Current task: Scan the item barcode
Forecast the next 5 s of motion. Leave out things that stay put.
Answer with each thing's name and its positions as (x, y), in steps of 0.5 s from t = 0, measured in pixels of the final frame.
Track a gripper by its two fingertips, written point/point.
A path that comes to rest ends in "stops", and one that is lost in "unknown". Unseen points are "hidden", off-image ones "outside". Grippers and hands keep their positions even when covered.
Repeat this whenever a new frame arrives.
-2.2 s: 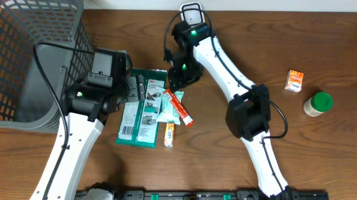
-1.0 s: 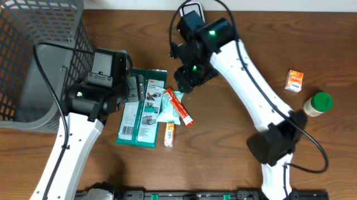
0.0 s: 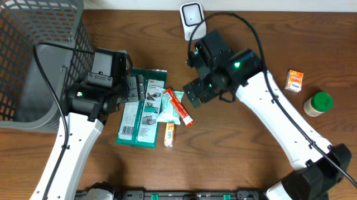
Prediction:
robot's right gripper: (188, 98)/(213, 84) (185, 106)/(193, 102) (181, 111)/(191, 105) (180, 115)/(191, 110) (179, 116)/(188, 111) (182, 112)/(193, 107) (186, 108)/(200, 104) (184, 111)/(188, 110) (183, 115)/(186, 113) (181, 116)/(183, 115) (182, 116)/(182, 116)

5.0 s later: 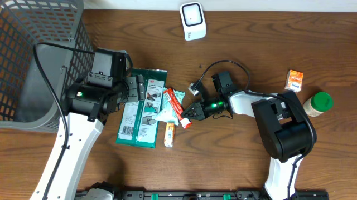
orange tissue pack: (169, 134) (169, 134) (169, 134) (169, 134) (169, 134) (163, 135) (161, 135) stops
robot's right gripper: (182, 116)/(182, 116) (178, 119)/(178, 119) (181, 115)/(181, 115) (180, 116)/(180, 116) (179, 117)/(179, 117) (176, 120)/(176, 120) (180, 118)/(180, 118) (174, 121)/(178, 119) (174, 120)/(177, 119) (175, 119)/(175, 119) (181, 115)/(181, 115)

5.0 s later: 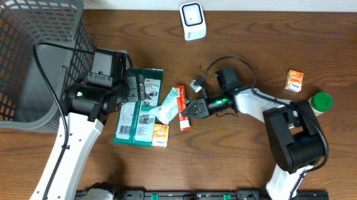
red stick sachet: (182, 108) (184, 110) (193, 113) (206, 104) (226, 49) (234, 21) hidden hidden hidden hidden hidden
robot's right gripper: (181, 115)/(181, 115) (184, 117)/(184, 117) (188, 120)/(188, 120) (207, 113)/(207, 113) (237, 62)/(237, 62) (232, 9)/(232, 9) (214, 10)/(214, 10) (212, 19)/(212, 19) (208, 22)/(208, 22) (211, 21)/(211, 21) (212, 33)/(212, 33)

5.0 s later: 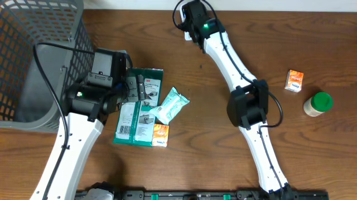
red stick sachet: hidden (247, 17) (279, 42) (283, 74) (286, 94) (290, 95) (287, 96) (282, 98) (281, 99) (281, 99) hidden
robot's right gripper: (212, 33)/(212, 33) (249, 23)/(249, 23) (281, 47)/(281, 47) (282, 87)/(282, 87) (275, 97)/(289, 98) (270, 98)/(295, 100) (279, 100)/(293, 101) (284, 94)/(299, 94) (268, 84)/(292, 88) (245, 80)/(261, 84) (214, 84)/(229, 85)

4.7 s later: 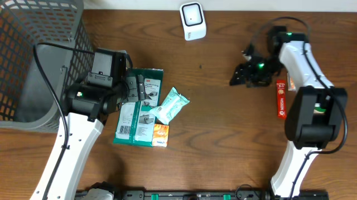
orange tissue pack: (160, 136) (160, 136) (160, 136) (160, 136) (160, 136) (160, 136) (160, 136) (160, 136) (159, 136) (165, 131) (174, 123)
robot's right gripper: (232, 83)/(247, 86) (201, 84)/(217, 85) (169, 95)/(185, 95) (155, 98)/(173, 99) (160, 103)/(178, 104) (172, 101)/(189, 103) (165, 105)/(173, 105) (162, 133)/(166, 132) (161, 137)/(168, 136) (163, 137)/(164, 137) (174, 126)/(174, 126)

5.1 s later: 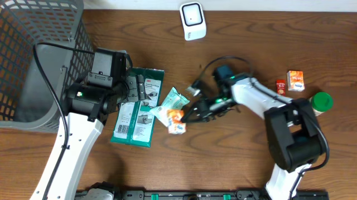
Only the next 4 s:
orange tissue pack: (176, 122) (196, 114) (201, 113) (200, 107) (199, 103) (216, 89) (226, 78) hidden hidden
robot's right gripper: (181, 122)/(181, 122) (202, 115)/(202, 115) (207, 114)/(207, 114) (206, 108)/(206, 108) (203, 101)/(203, 101) (223, 91)/(223, 91) (234, 79)/(234, 79) (232, 55)/(232, 55) (228, 1)/(228, 1)

